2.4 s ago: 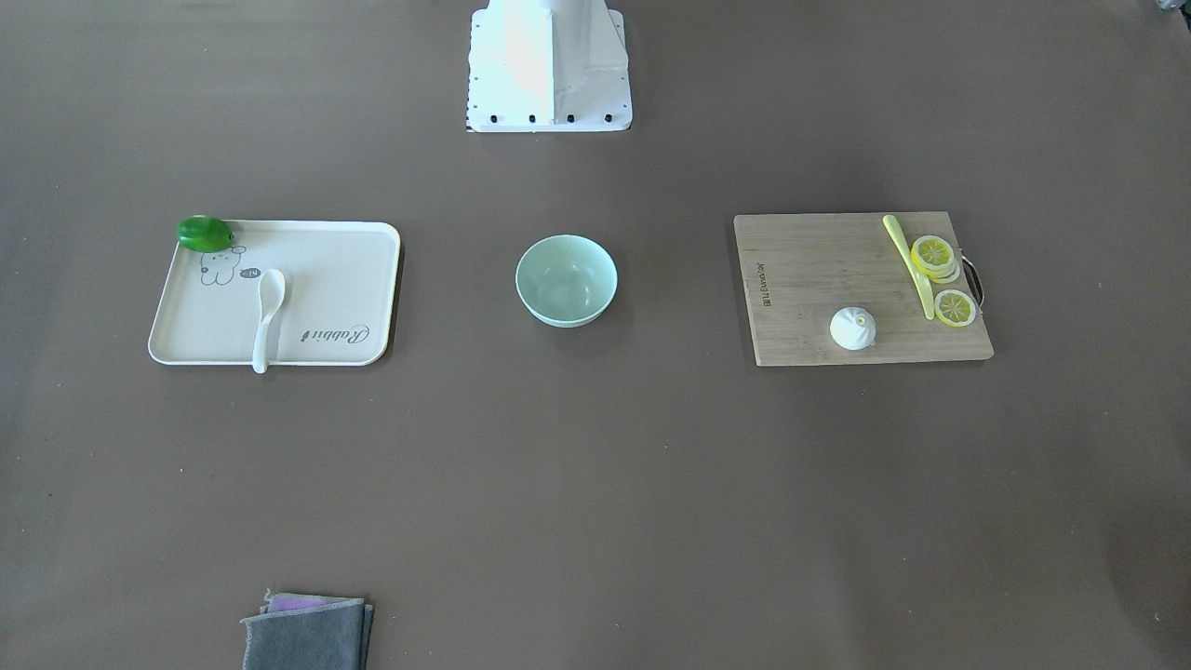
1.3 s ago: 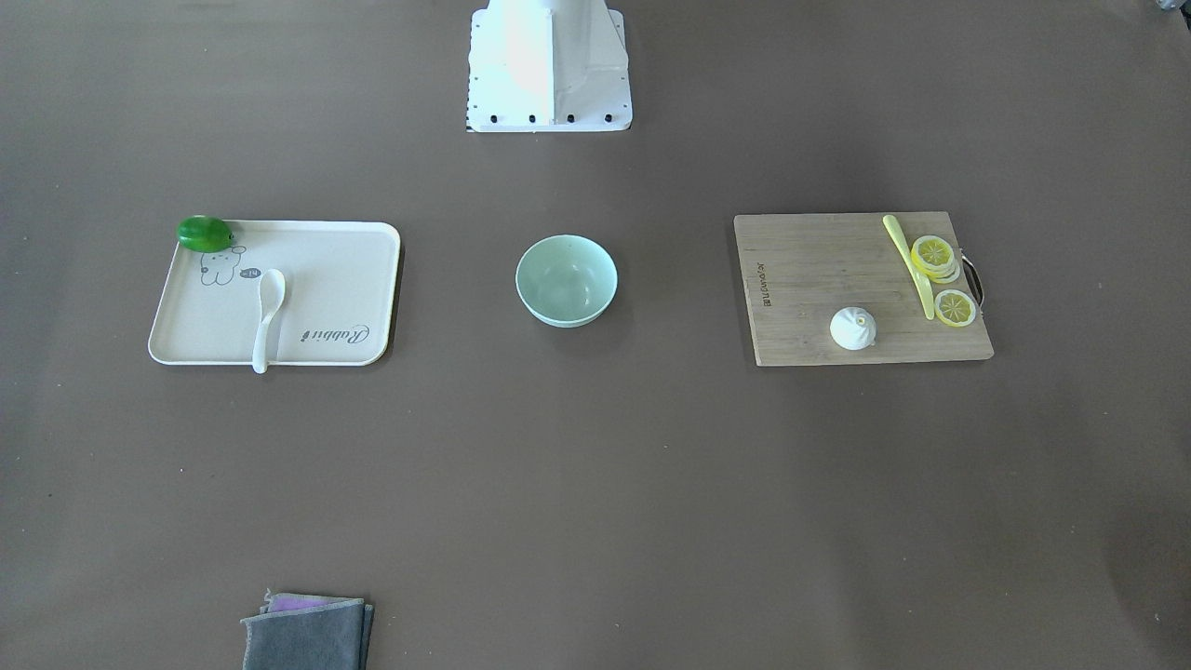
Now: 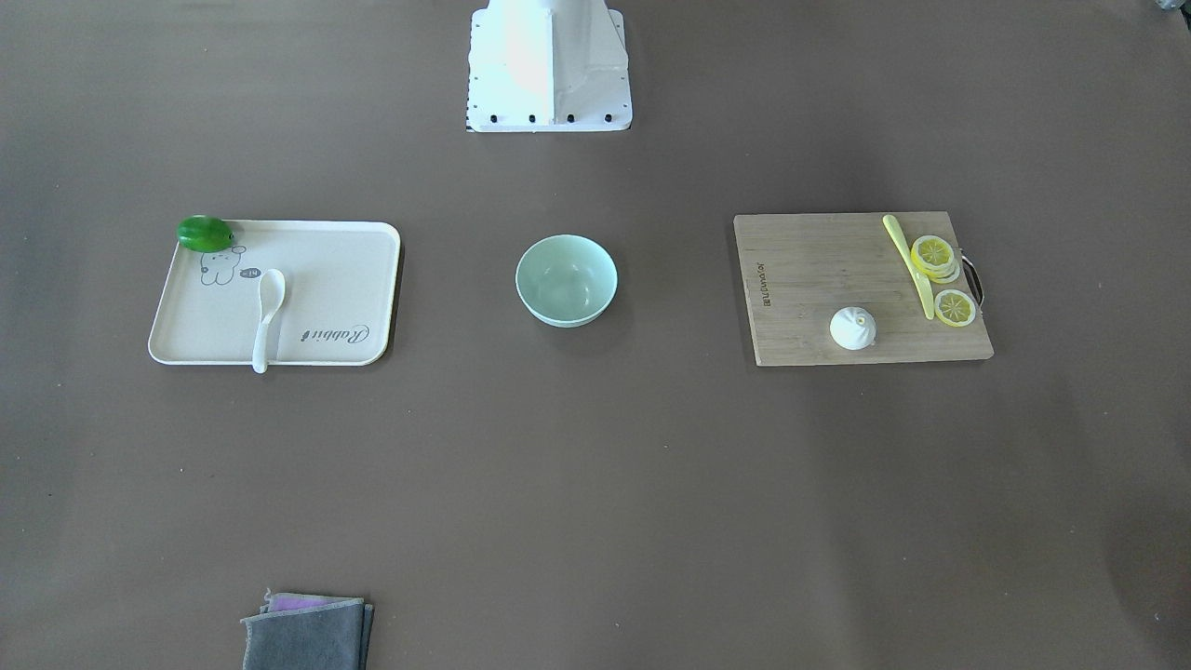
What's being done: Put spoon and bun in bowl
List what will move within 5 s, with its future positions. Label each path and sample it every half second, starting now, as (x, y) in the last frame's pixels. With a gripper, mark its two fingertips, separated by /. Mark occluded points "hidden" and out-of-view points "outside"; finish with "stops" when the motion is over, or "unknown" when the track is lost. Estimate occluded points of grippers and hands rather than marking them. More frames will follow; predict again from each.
white ceramic spoon: (268, 318) (268, 318) (268, 318) (268, 318) (268, 318) (268, 318) (269, 317) (317, 300) (377, 278) (437, 257) (480, 245)
robot's left gripper: outside (1175, 271)/(1113, 274) (1090, 298)/(1028, 300) (1061, 307)/(999, 310) (1060, 307)/(998, 310) (1060, 307)/(998, 310) (1038, 303)/(977, 308) (948, 284)/(888, 292) (896, 299)/(839, 304) (865, 312)/(828, 315) (851, 314)/(838, 315)
robot's right gripper: outside (76, 347)/outside (210, 334)/(139, 327) (261, 330)/(194, 325) (286, 329)/(227, 327) (287, 329)/(247, 328) (278, 328)/(265, 328) (316, 324)/(304, 322) (394, 291)/(383, 288) (446, 268)/(434, 265) (484, 258)/(473, 254)

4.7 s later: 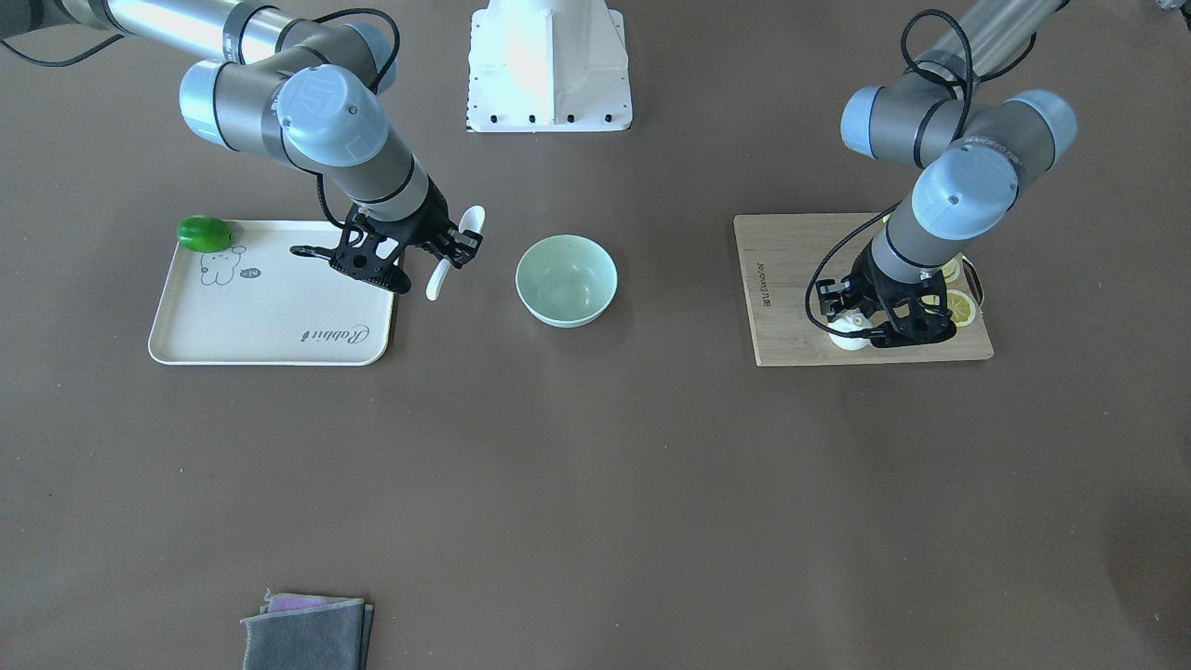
white ceramic spoon: (458, 249) (492, 243) (517, 242) (525, 254) (534, 267) (544, 281) (551, 290) (551, 290) (551, 292) stops
white steamed bun: (852, 328) (850, 328) (848, 327) (835, 320) (774, 295) (714, 270) (655, 245) (612, 230) (573, 245) (556, 271) (551, 279)
robot's left gripper: (863, 313)/(828, 316) (849, 314)/(841, 314) (849, 313)/(842, 314) (843, 304)/(837, 305) (797, 282)/(792, 283) (716, 257)/(710, 259) (651, 227)/(646, 229) (599, 215)/(594, 216) (575, 215)/(562, 218) (659, 213)/(599, 228) (818, 260)/(750, 263)
robot's right gripper: (460, 263)/(449, 260) (493, 258)/(483, 253) (525, 251)/(515, 246) (524, 268)/(515, 262) (527, 279)/(518, 272) (535, 298)/(521, 287) (495, 326)/(456, 286) (405, 345)/(364, 303) (343, 355)/(299, 314) (265, 362)/(215, 327) (159, 362)/(89, 345)

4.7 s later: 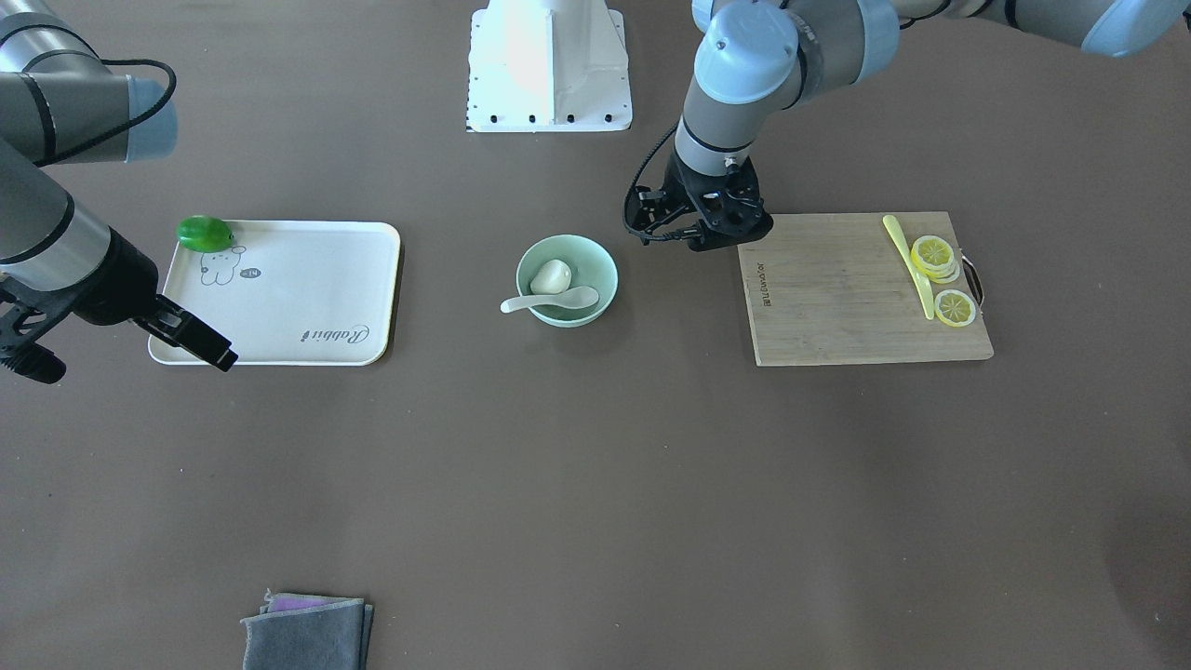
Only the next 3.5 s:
robot's left gripper: (706, 226)/(643, 238) (879, 273)/(808, 273) (1061, 301)/(986, 292) (1171, 307)/(1093, 302) (1187, 309)/(1109, 301) stops
robot's right gripper: (234, 364)/(179, 333) (113, 359)/(35, 349) outside outside outside outside outside outside

